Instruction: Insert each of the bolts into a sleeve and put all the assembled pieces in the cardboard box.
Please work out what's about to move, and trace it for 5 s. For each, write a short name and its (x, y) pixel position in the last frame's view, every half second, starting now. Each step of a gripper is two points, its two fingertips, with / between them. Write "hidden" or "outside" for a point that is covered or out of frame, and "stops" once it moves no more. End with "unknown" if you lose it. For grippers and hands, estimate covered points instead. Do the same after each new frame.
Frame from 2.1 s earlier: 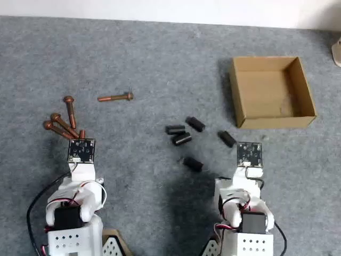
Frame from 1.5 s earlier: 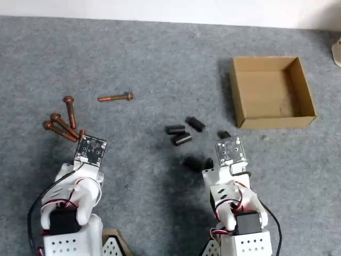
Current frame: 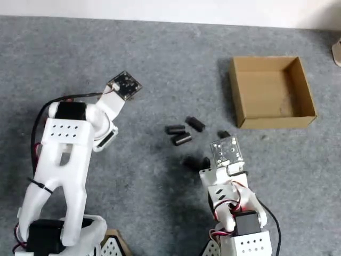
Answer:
copper bolt: (116, 97) hidden hidden (116, 97) (116, 97) (116, 97) (116, 103) hidden (102, 121) (103, 137) (104, 145)
left gripper: (101, 121)/(107, 127) (104, 112)/(108, 129) (107, 99)/(111, 125) (113, 91)/(114, 113) (120, 93)/(120, 111) (120, 95)/(120, 111) (120, 102)/(120, 107) (114, 105)/(116, 110) (103, 114)/(108, 118) (103, 129)/(108, 132) (104, 136)/(110, 139)
right gripper: (206, 158)/(211, 157) (205, 158)/(211, 157) (204, 158)/(210, 157) (203, 158)/(208, 157) (203, 158)/(208, 157) (203, 158)/(208, 157) (203, 158)/(208, 157) (203, 158)/(208, 157) (202, 160)/(208, 159) (198, 170)/(204, 167) (195, 176)/(201, 172)

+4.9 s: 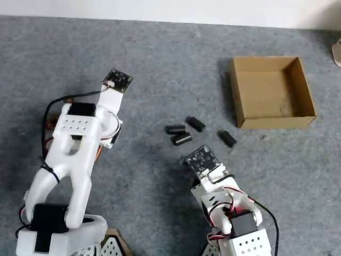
copper bolt: (103, 145) (106, 145) (106, 144) (103, 143) (102, 142) (102, 142) (106, 141) (118, 142) (125, 139) hidden (131, 119)
black sleeve: (193, 164) (193, 164) hidden hidden hidden hidden hidden (194, 153) (194, 148) (194, 141) (194, 140)
left gripper: (104, 136)/(109, 139) (106, 137)/(111, 139) (106, 135)/(111, 138) (103, 135)/(109, 137) (101, 134)/(107, 137) (101, 134)/(107, 136) (106, 133)/(112, 136) (118, 133)/(124, 136) (124, 131)/(130, 133) (127, 124)/(133, 125) (128, 111)/(134, 112)
right gripper: (196, 177)/(201, 173) (194, 173)/(201, 166) (191, 174)/(200, 162) (190, 172)/(199, 160) (189, 171)/(198, 158) (190, 169)/(197, 159) (190, 165)/(197, 157) (189, 157)/(198, 152) (189, 148)/(199, 145) (188, 140)/(199, 136) (188, 139)/(199, 135)

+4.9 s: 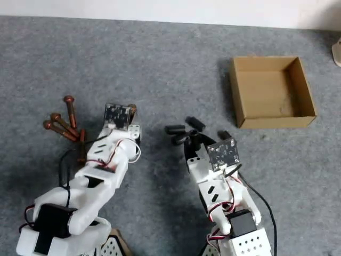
copper bolt: (132, 122) (130, 110) (141, 104) (152, 98) (164, 109) (168, 119) (173, 116) (181, 118) (181, 123) (186, 132) (194, 139)
black sleeve: (195, 140) (192, 142) (193, 142) (194, 142) (191, 143) (189, 144) (188, 144) (188, 145) (188, 145) (189, 144) (195, 143)
left gripper: (129, 113)/(135, 114) (125, 100)/(132, 103) (135, 95)/(142, 95) (145, 89)/(153, 86) (156, 100)/(166, 97) (162, 108)/(171, 106) (167, 106)/(176, 103) (175, 107)/(184, 105) (175, 113)/(184, 110) (180, 124)/(189, 123) (178, 132)/(201, 139)
right gripper: (189, 139)/(200, 134) (186, 141)/(197, 137) (187, 141)/(198, 137) (188, 141)/(200, 137) (185, 142)/(196, 138) (183, 143)/(194, 139) (182, 143)/(193, 140) (181, 143)/(192, 140) (181, 143)/(192, 140) (183, 143)/(195, 139) (189, 142)/(201, 139)

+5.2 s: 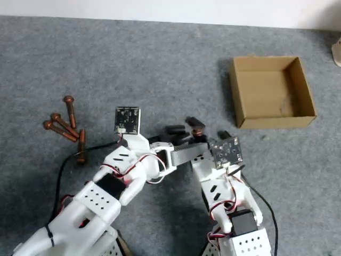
copper bolt: (198, 141) (208, 140) (215, 140) (222, 141) (230, 141) (249, 121) (262, 106) (260, 95) hidden hidden hidden
black sleeve: (199, 142) (208, 142) (215, 142) (222, 142) (230, 142) (249, 121) (262, 106) (260, 95) hidden hidden hidden
left gripper: (175, 134)/(207, 146) (170, 133)/(204, 144) (167, 132)/(190, 139) (163, 131)/(177, 134) (160, 130)/(164, 130) (160, 130)/(164, 130) (160, 130)/(164, 130) (160, 130)/(164, 130) (163, 131)/(167, 131) (163, 131)/(167, 131) (163, 128)/(167, 128)
right gripper: (193, 142)/(204, 138) (202, 140)/(214, 138) (210, 140)/(221, 138) (217, 140)/(228, 139) (224, 140)/(235, 139) (244, 122)/(255, 122) (256, 106)/(267, 107) (255, 95)/(266, 95) (247, 96)/(260, 93) (247, 91)/(265, 89) (246, 90)/(264, 89)

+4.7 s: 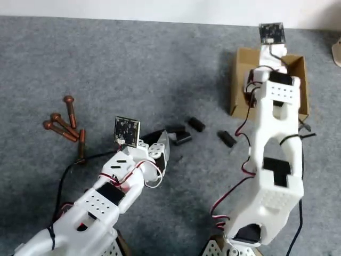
left gripper: (163, 131)/(167, 131) (163, 126)/(168, 127) (157, 122)/(161, 123) (120, 125)/(125, 125) (90, 136)/(94, 133) (85, 136)/(89, 132) (85, 136)/(89, 133) (83, 137)/(87, 133) (78, 132)/(85, 128) (73, 124)/(85, 120) (68, 116)/(84, 112)
right gripper: (250, 86)/(268, 85) (243, 93)/(261, 91) (236, 104)/(254, 101) (231, 130)/(247, 124) (226, 141)/(242, 132) (223, 145)/(238, 135) (223, 139)/(238, 130) (221, 140)/(236, 130) (221, 141)/(234, 132) stops

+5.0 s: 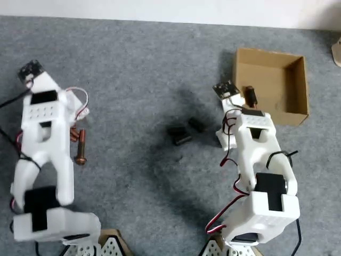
copper bolt: (70, 111) (70, 111) (70, 111) (71, 111) (72, 111) (73, 111) (75, 110) (76, 109) (76, 107) hidden (91, 64)
left gripper: (68, 116)/(84, 112) (62, 113)/(78, 108) (58, 110)/(73, 104) (61, 110)/(76, 105) (65, 110)/(78, 106) (68, 109)/(80, 106) (70, 107)/(80, 105) (73, 105)/(79, 104) (73, 99)/(79, 98) (74, 77)/(80, 76) (86, 58)/(93, 56)
right gripper: (223, 140)/(232, 134) (223, 140)/(232, 134) (223, 140)/(232, 134) (223, 140)/(232, 134) (223, 140)/(232, 134) (223, 140)/(232, 134) (223, 139)/(233, 134) (223, 137)/(233, 134) (221, 133)/(231, 131) (210, 122)/(221, 120) (202, 111)/(213, 109)

